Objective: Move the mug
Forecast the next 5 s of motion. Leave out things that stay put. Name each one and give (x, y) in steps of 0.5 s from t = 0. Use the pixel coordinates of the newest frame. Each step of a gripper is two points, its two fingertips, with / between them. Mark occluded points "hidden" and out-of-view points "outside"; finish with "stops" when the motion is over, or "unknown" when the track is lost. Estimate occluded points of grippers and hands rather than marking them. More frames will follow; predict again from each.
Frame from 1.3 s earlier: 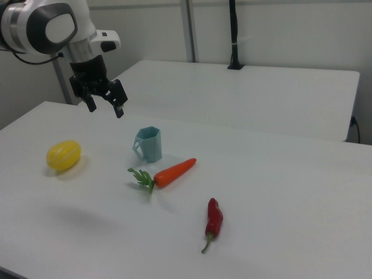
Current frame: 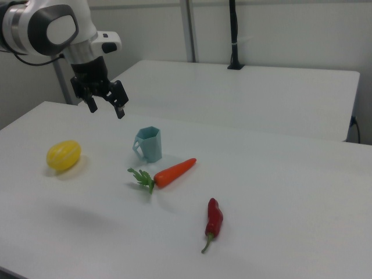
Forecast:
light blue hexagonal mug: (148, 144) (148, 144) (148, 144) (148, 144) (148, 144) (149, 144) (149, 145) (150, 144) (151, 143) (148, 136) (140, 123)
gripper: (122, 117)/(97, 112) (132, 117)/(108, 112) (143, 122)/(120, 116) (143, 131)/(124, 123) (146, 145)/(127, 137) (148, 152)/(131, 145) (148, 157)/(135, 152) (146, 157)/(139, 155) (148, 154)/(142, 152) (148, 151)/(143, 149) (141, 129)/(136, 127)

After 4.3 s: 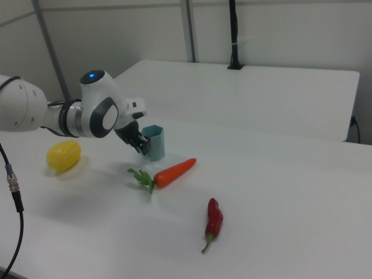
light blue hexagonal mug: (152, 142) (144, 129) (136, 115) (126, 126) (114, 166) (111, 186) (110, 199) (110, 209) stops
gripper: (147, 154)/(142, 152) (146, 138)/(141, 136) (134, 118)/(129, 116) (119, 126)/(111, 125) (109, 175)/(101, 174) (109, 207)/(101, 206) (111, 219)/(102, 219) (110, 222)/(98, 222) (112, 226)/(82, 224) (101, 198)/(70, 193) (99, 144)/(72, 137)

